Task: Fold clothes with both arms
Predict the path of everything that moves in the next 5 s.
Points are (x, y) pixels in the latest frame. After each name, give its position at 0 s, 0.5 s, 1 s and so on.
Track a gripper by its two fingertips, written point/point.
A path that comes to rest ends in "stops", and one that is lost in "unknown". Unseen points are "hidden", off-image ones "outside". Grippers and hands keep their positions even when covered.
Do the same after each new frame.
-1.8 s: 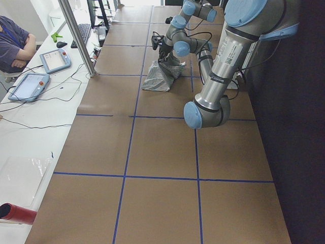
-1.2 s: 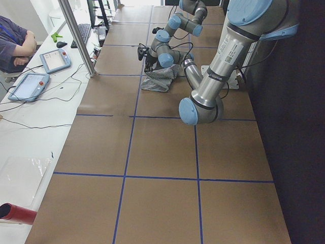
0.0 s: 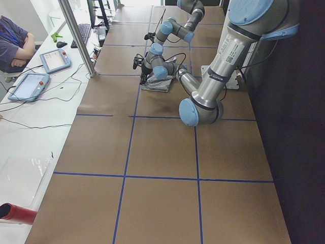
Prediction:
robot's right gripper: (147, 62)/(151, 60) (158, 55)/(162, 51) (171, 59)/(171, 53) (175, 62)/(174, 55) (175, 64)/(173, 57) (175, 64)/(174, 60) (169, 60)/(168, 59) (155, 62)/(155, 62) (148, 64)/(148, 63) (147, 63)/(148, 56) (159, 65)/(159, 58)

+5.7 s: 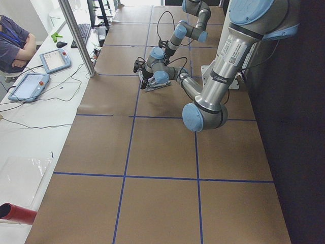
robot's left gripper: (142, 89)/(144, 79) (142, 89)/(144, 79) (142, 89)/(144, 79) (142, 89)/(144, 79) (142, 89)/(144, 79) (142, 89)/(144, 79) (142, 89)/(144, 79) (142, 88)/(144, 78) (143, 86)/(146, 77) (134, 99)/(142, 90) (131, 131)/(138, 118)
robot's right gripper: (163, 68)/(163, 62) (162, 69)/(162, 64) (161, 69)/(161, 66) (159, 67)/(159, 66) (146, 66)/(146, 66) (136, 67)/(136, 67) (134, 68)/(135, 66) (129, 64)/(132, 57) (132, 44)/(134, 37) (140, 19)/(138, 13) (153, 8)/(151, 3)

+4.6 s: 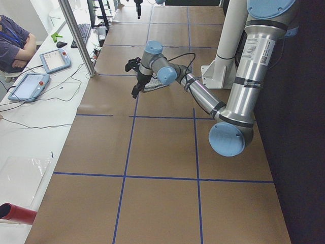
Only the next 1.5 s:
robot's left gripper: (133, 102)/(141, 93) (131, 136)/(138, 123) (133, 182)/(139, 164) (131, 188)/(139, 170)
robot's right gripper: (141, 17)/(139, 11) (155, 7)/(153, 2) (164, 4)/outside (165, 4)/outside

